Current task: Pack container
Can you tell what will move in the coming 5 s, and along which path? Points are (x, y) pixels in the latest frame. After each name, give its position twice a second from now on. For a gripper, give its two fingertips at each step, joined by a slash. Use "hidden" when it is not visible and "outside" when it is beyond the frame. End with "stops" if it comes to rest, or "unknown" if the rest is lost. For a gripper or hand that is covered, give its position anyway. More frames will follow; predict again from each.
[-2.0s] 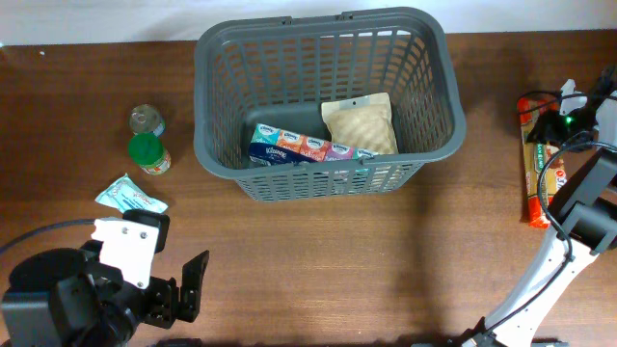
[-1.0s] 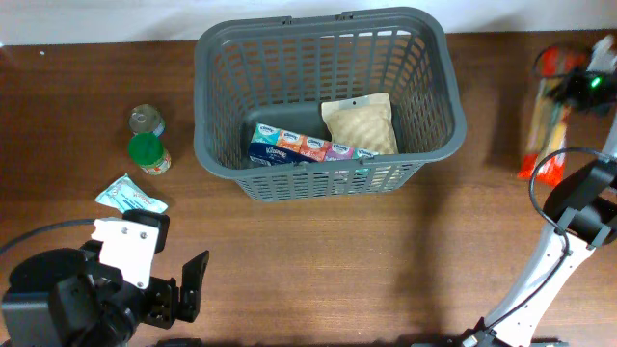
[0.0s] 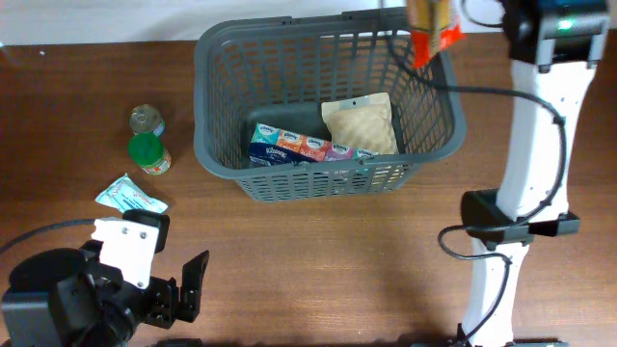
orange spaghetti packet: (432, 10) (369, 51) (339, 102) (332, 125) (330, 130) stops
robot's right gripper: outside (322, 31)/(323, 28) (318, 80)/(324, 52) (361, 59)/(389, 4) (402, 145)/(435, 98) (441, 209)/(489, 171) (438, 240)/(487, 213) (439, 270)/(491, 245) (441, 258)/(494, 236) stops

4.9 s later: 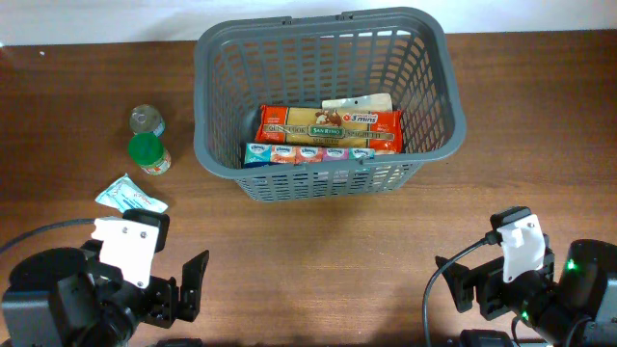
robot's left gripper: (141, 240)/(206, 256) (140, 237)/(206, 252) (129, 223)/(198, 236) (86, 218)/(156, 204) (51, 171)/(107, 142) (87, 191)/(127, 159) (116, 209)/(149, 176) (112, 213)/(143, 182) (121, 214)/(145, 190) (128, 207)/(138, 197) (128, 204)/(132, 199)

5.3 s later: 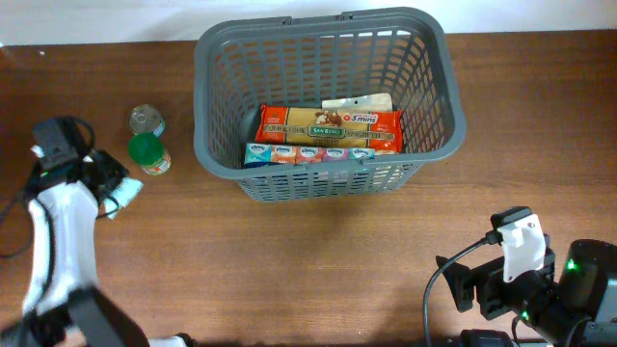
light blue wipes packet: (110, 186) (163, 140) (215, 95) (249, 89) (252, 121) stops
robot's left gripper: (101, 182)/(105, 178) (104, 74)/(111, 72) (224, 54)/(229, 54) (238, 63)/(255, 65) (184, 56)/(242, 57) (45, 109)/(103, 82) (102, 162)/(146, 140) (126, 163)/(167, 144) (136, 160)/(176, 144) (138, 152)/(178, 137) (149, 155)/(173, 146)

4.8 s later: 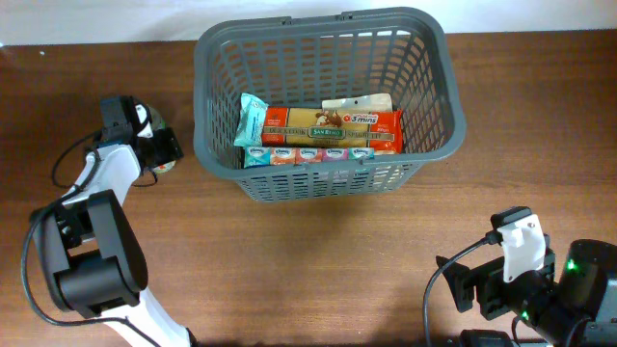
green-lidded jar: (154, 153) (154, 153) (153, 152) (134, 116) (157, 71) (225, 60) (266, 82) (272, 140) stops
robot's left gripper: (146, 156)/(176, 145) (149, 156)/(174, 147) (148, 159)/(173, 150) (110, 122)/(140, 111) (142, 65)/(181, 65) (225, 53)/(260, 62) (244, 63)/(291, 77) (191, 41)/(255, 54) (33, 99)/(98, 77) (91, 114)/(138, 98) (117, 120)/(159, 106)

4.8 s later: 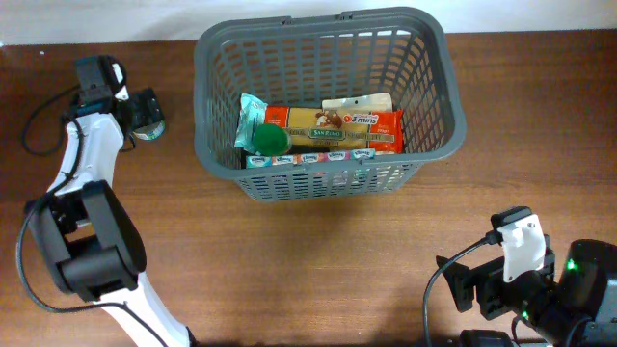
small tin can: (148, 122) (148, 122) (148, 122) (148, 122) (148, 122) (145, 118) (126, 88) hidden (256, 15) hidden hidden
robot's left gripper: (111, 121)/(154, 107) (122, 117)/(163, 105) (126, 118)/(166, 106) (134, 125)/(173, 114) (141, 124)/(167, 117) (141, 127)/(168, 119) (112, 89)/(142, 81) (103, 28)/(140, 24) (211, 1)/(249, 12) (265, 33)/(299, 49) (283, 57)/(313, 71)

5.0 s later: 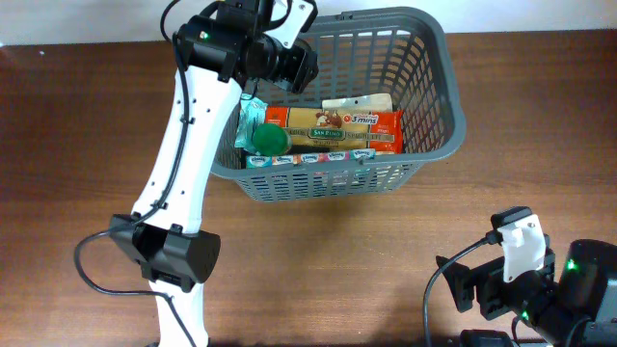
small tin can: hidden (306, 130) (306, 143) stops
robot's left gripper: (283, 57)/(313, 71) (274, 56)/(320, 78) (266, 51)/(314, 75) (263, 53)/(312, 77) (216, 60)/(274, 84) (152, 88)/(228, 115) (137, 224)/(203, 231) (153, 252)/(210, 251) (174, 251)/(224, 250) (180, 248)/(227, 245) (181, 252)/(228, 249)

